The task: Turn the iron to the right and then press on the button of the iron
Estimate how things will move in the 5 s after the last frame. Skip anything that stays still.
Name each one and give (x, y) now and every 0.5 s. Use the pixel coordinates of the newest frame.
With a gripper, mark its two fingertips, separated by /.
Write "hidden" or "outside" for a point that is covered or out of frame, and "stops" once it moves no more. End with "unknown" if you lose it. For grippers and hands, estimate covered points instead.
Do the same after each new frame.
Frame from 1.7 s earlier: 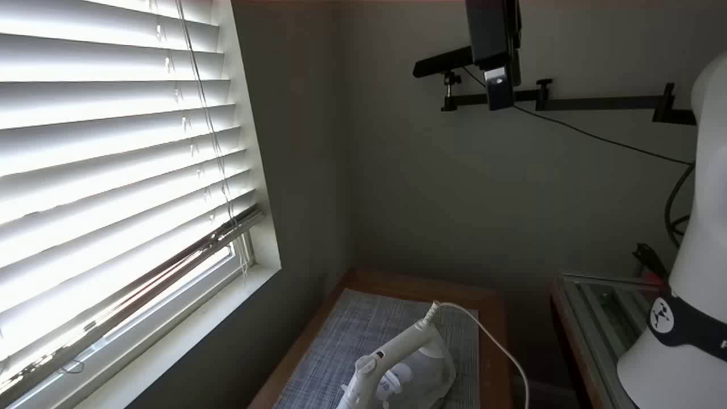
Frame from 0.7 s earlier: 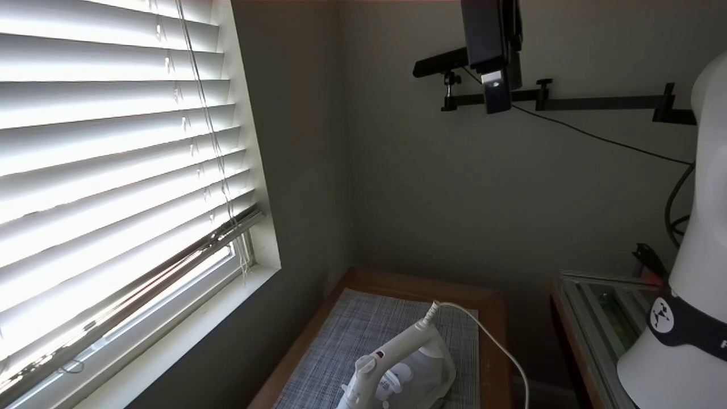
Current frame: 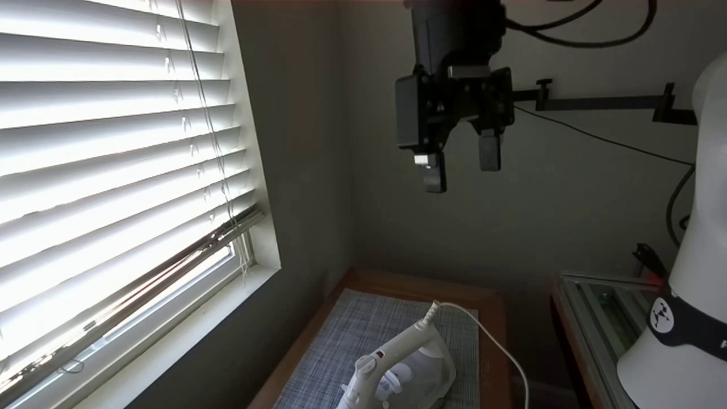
gripper: (488, 168)/(438, 188) (464, 205)/(402, 226) (469, 236)/(407, 263) (469, 238)/(408, 265) (440, 256)/(372, 271) (429, 296)/(363, 306) (423, 311)/(362, 316) (427, 333)/(368, 333) (434, 351)/(376, 347) (433, 357)/(377, 350) (426, 356)/(371, 345)

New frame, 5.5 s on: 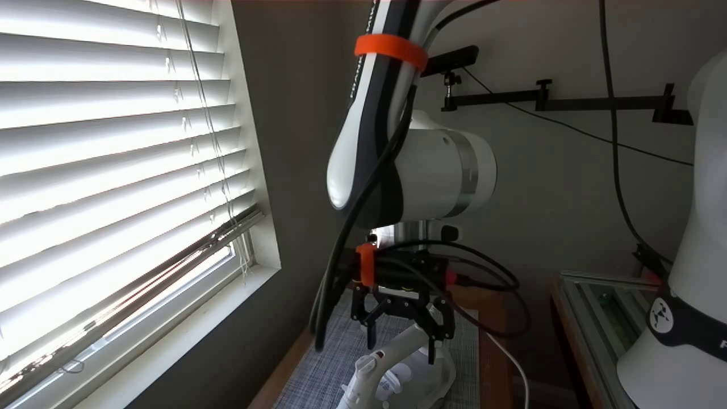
white clothes iron: (401, 374) (401, 374) (401, 374) (401, 374) (400, 373) (397, 372) (398, 371) (395, 366) (392, 361) (389, 359) (386, 359)
gripper: (430, 359)/(375, 346) (428, 357)/(374, 343) (426, 359)/(372, 345) (415, 368)/(377, 358) (407, 371)/(381, 363) (402, 374)/(398, 373) (400, 376)/(400, 376) (406, 371)/(406, 371) (405, 339)/(405, 339) (397, 339)/(397, 339) (396, 340)/(396, 340)

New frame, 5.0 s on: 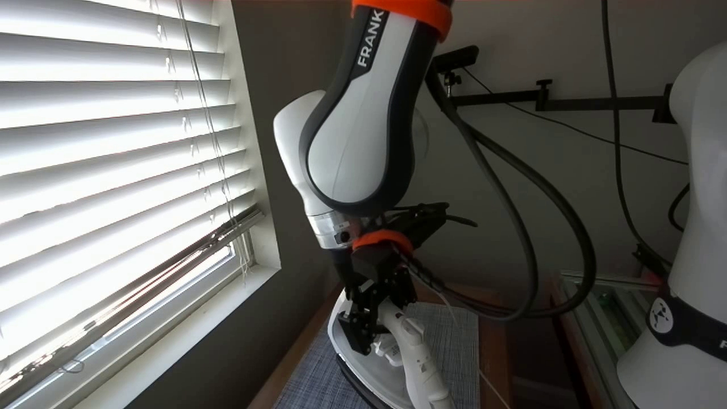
white clothes iron: (386, 359) (395, 364) (388, 367) (379, 370) (376, 372) stops
gripper: (396, 340)/(396, 340) (409, 349)/(409, 349) (396, 344)/(396, 344) (382, 349)/(382, 349) (379, 355)/(378, 358) (376, 338)/(368, 368) (381, 315)/(368, 364) (405, 315)/(392, 365) (399, 320)/(388, 361) (390, 332)/(386, 346) (392, 335)/(391, 336)

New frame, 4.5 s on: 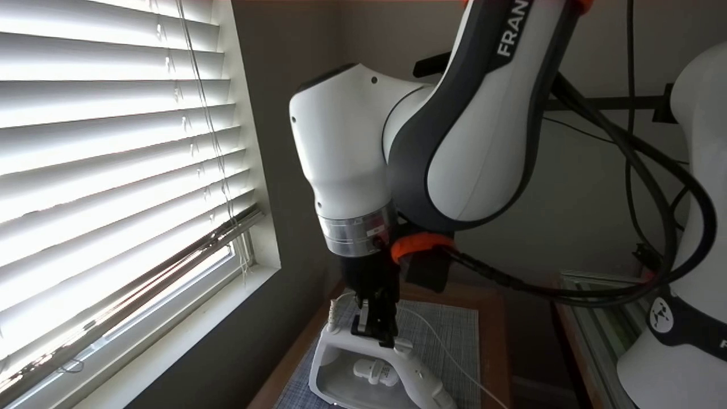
gripper: (390, 333)/(387, 345) (392, 335)/(392, 336) (398, 343)/(398, 344) (407, 349)/(407, 349) (414, 350)/(414, 350) (418, 351)/(418, 352) (420, 353)/(419, 354) (418, 353)/(418, 354) (416, 353)/(416, 354) (406, 351)/(406, 352) (390, 338)/(389, 339)

